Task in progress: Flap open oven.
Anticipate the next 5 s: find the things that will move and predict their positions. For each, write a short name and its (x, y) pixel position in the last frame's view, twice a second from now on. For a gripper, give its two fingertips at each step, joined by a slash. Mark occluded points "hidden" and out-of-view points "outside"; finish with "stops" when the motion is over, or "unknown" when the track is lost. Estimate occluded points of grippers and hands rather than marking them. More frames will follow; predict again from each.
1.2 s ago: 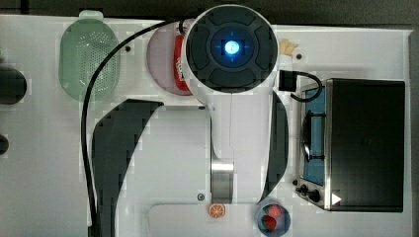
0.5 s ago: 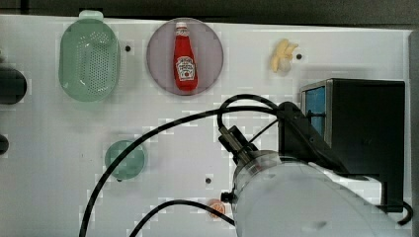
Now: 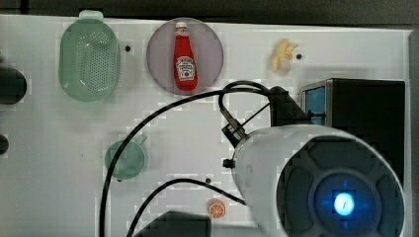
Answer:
blue oven door with black handle: (314, 135) (314, 135) (314, 135) (314, 135) (314, 135) (314, 135) (311, 135) (299, 134) (282, 134) (278, 134) (278, 134)
gripper: (254, 162)/(244, 149) (294, 167)/(282, 158) (352, 160)/(339, 155) (343, 140)/(331, 138) (325, 140)/(314, 139) (326, 140)/(316, 140) (320, 139)/(309, 140) (292, 136)/(282, 137) (260, 135)/(253, 136) (253, 141)/(247, 142) (253, 138)/(247, 138)

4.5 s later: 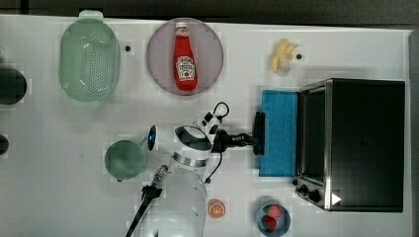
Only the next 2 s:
gripper: (254, 141)/(247, 143) (253, 138)/(247, 138) (236, 123)/(229, 119) (227, 106)/(219, 94) (256, 129)/(249, 113)

